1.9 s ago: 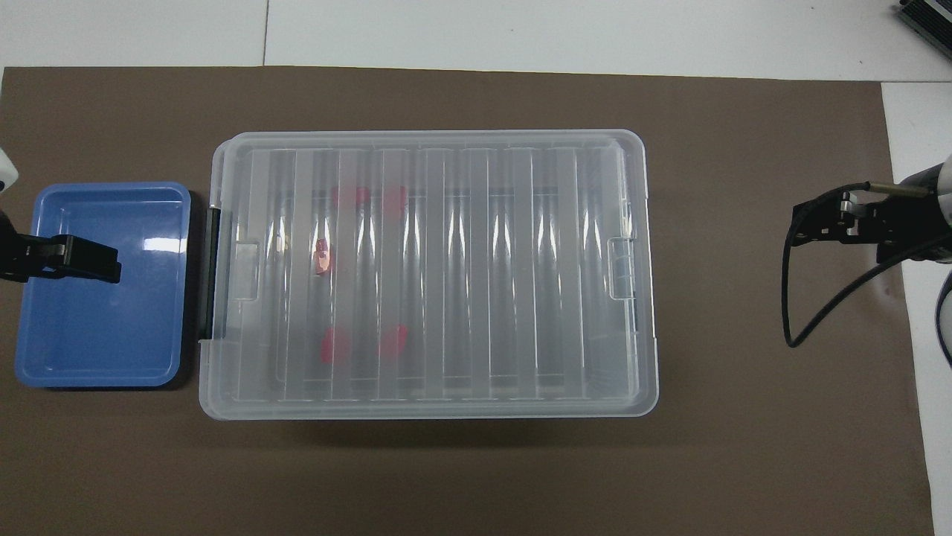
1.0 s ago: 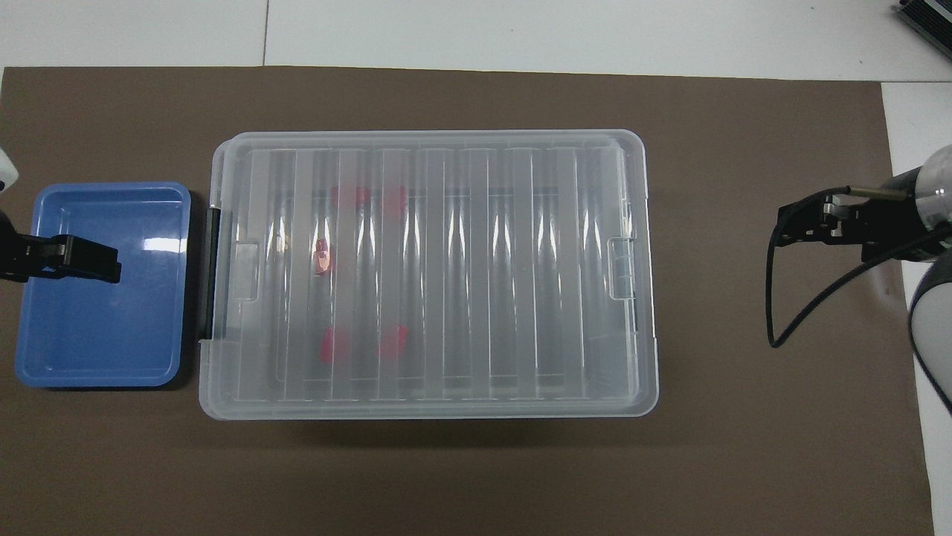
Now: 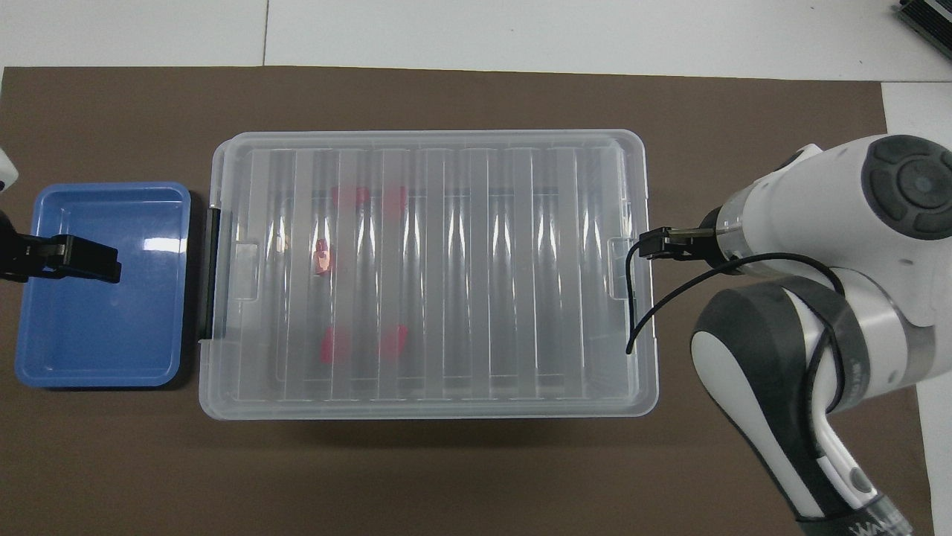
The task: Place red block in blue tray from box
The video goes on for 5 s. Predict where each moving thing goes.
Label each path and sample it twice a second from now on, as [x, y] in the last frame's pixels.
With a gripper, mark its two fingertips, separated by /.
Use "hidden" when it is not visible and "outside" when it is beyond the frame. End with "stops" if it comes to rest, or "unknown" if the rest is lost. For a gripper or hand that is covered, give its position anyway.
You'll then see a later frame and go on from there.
clear ribbed plastic lid: [430, 274] [431, 274] [445, 273] [470, 272] [513, 271] [554, 271] [580, 271] [598, 271] stops
robot's left gripper: [109, 270]/[23, 271] [109, 271]/[23, 271] [109, 271]/[24, 272] [116, 273]/[31, 275] [155, 256]/[76, 271] [240, 263]/[167, 278] [294, 269]/[229, 288] [319, 255]/[263, 280] [333, 256]/[282, 280] [344, 261]/[294, 277] [350, 258]/[299, 270]
robot's right gripper: [727, 253]/[662, 250] [700, 252]/[639, 250] [714, 250]/[653, 246] [740, 246]/[679, 241] [780, 245]/[719, 237] [822, 244]/[760, 238] [850, 246]/[788, 240] [862, 247]/[800, 243] [845, 251]/[780, 246] [865, 265]/[791, 255] [931, 264]/[846, 249]

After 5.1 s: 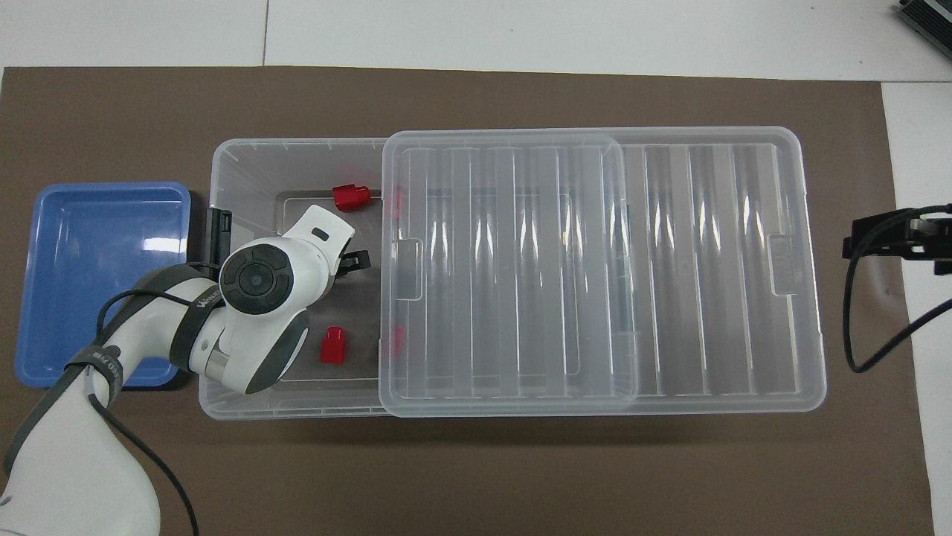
red block: hidden hidden hidden hidden [283, 262] [195, 264] [68, 264] [33, 266] [81, 279] [112, 285] [118, 288]
robot's left gripper: [351, 259]/[300, 270] [339, 261]/[316, 266] [334, 259]/[315, 263] [315, 255]/[294, 259] [283, 264]/[260, 269] [171, 269]/[144, 272] [59, 276]/[32, 275] [36, 285]/[11, 281] [106, 289]/[84, 290] [124, 294]/[103, 295] [124, 297]/[104, 297]
robot's right gripper: [935, 263]/[849, 249] [930, 265]/[844, 251] [931, 253]/[846, 239] [919, 250]/[835, 237] [922, 250]/[838, 237] [925, 248]/[841, 235] [934, 250]/[849, 235] [935, 240]/[851, 224] [914, 237]/[854, 222] [861, 243]/[855, 241] [844, 243]/[844, 243]

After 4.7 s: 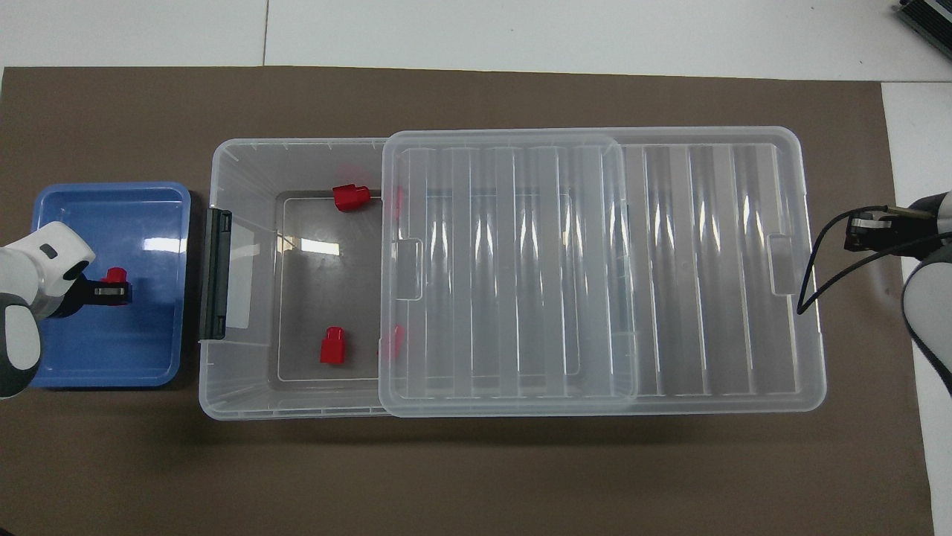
clear ribbed plastic lid: [598, 271] [588, 271] [579, 271] [548, 272] [512, 272] [463, 274] [446, 274] [437, 274] [429, 274] stops
robot's left gripper: [122, 294]/[101, 295] [130, 300]/[110, 300] [136, 301]/[114, 301] [150, 300]/[96, 302] [113, 286]/[53, 286] [83, 258]/[11, 256] [94, 268]/[16, 262] [109, 265]/[31, 259] [142, 279]/[59, 280] [145, 285]/[64, 287] [149, 285]/[68, 284]
robot's right gripper: [856, 243]/[855, 243] [833, 243]/[832, 243] [809, 247]/[809, 247] [767, 247]/[767, 247] [735, 249]/[734, 249] [694, 255]/[693, 255] [671, 261]/[670, 261] [663, 264]/[663, 264] [656, 265]/[656, 265] [691, 253]/[688, 253] [817, 248]/[763, 234]

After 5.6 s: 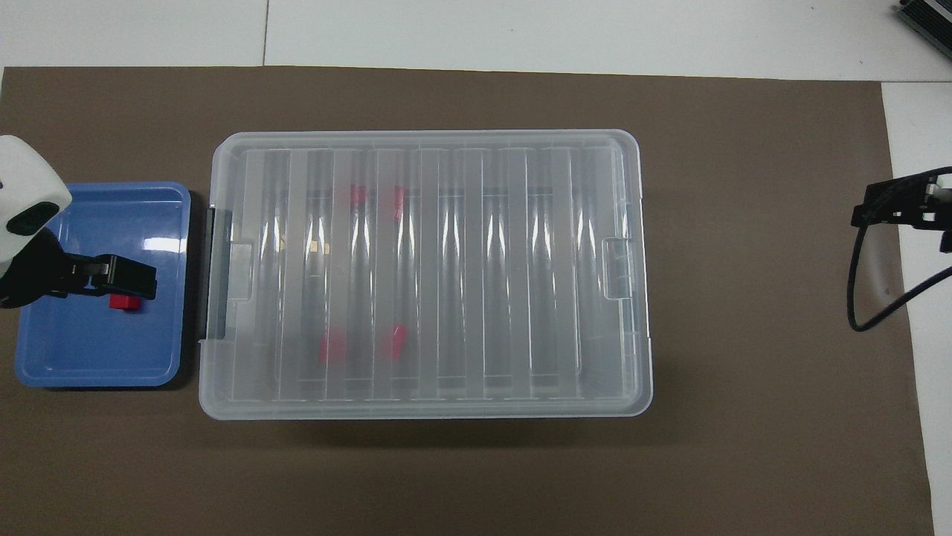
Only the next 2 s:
robot's right gripper: [941, 241]/[858, 218] [931, 258]/[848, 237] [930, 258]/[846, 240] [927, 258]/[843, 242] [920, 260]/[837, 245]

